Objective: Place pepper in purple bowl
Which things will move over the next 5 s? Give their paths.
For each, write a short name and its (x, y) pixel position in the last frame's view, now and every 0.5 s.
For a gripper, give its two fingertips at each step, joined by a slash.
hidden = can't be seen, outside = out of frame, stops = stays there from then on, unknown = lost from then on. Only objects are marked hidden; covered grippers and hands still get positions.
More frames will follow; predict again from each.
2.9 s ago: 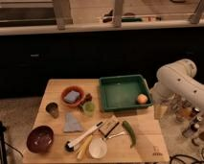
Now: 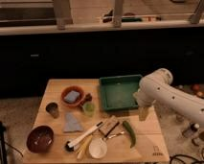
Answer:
green pepper: (131, 133) (131, 133) (131, 133) (131, 133) (131, 133) (129, 133) (123, 132) (118, 130) (113, 129) (107, 128) (102, 127)
robot's right gripper: (141, 119)/(135, 97) (140, 120)/(135, 99) (140, 138)/(138, 114) (135, 144)/(135, 121) (132, 144)/(133, 121) (132, 143)/(132, 123) (131, 136)/(131, 130) (132, 132)/(132, 131) (132, 125)/(132, 123) (126, 120)/(125, 118) (118, 119)/(118, 117)

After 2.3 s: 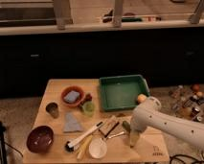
green pepper: (131, 133) (126, 132) (120, 131) (115, 130) (109, 129) (104, 128) (99, 127) (93, 126) (88, 125) (82, 123) (78, 123)
robot's right gripper: (132, 144)/(133, 122) (131, 139)/(132, 127) (131, 133)/(131, 132) (133, 128)/(133, 127) (129, 121)/(129, 119) (120, 118)/(119, 117) (111, 119)/(111, 117) (105, 119)/(104, 118) (95, 121)/(94, 119) (85, 122)/(84, 121) (75, 124)/(74, 122)

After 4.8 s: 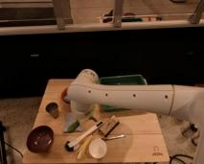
green pepper: (79, 123) (76, 124) (73, 124) (70, 125) (66, 126) (63, 127) (60, 128) (57, 129) (54, 129) (51, 130) (47, 131)
robot's right gripper: (79, 123)/(78, 122) (71, 125)/(70, 124) (65, 125)/(64, 124) (58, 126)/(56, 125) (52, 127)/(51, 126) (49, 127)/(47, 126) (47, 127)/(46, 127) (46, 128)/(45, 127) (46, 130)/(44, 129) (46, 132)/(44, 131) (46, 132)/(45, 131)

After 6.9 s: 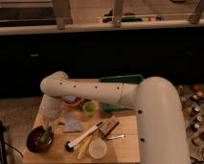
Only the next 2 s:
green pepper: (49, 131) (49, 131) (50, 130) (44, 132) (40, 132)
robot's right gripper: (48, 132)/(47, 131) (48, 132)/(47, 131) (49, 132)/(47, 131) (43, 133)/(42, 133) (38, 134)/(37, 134)

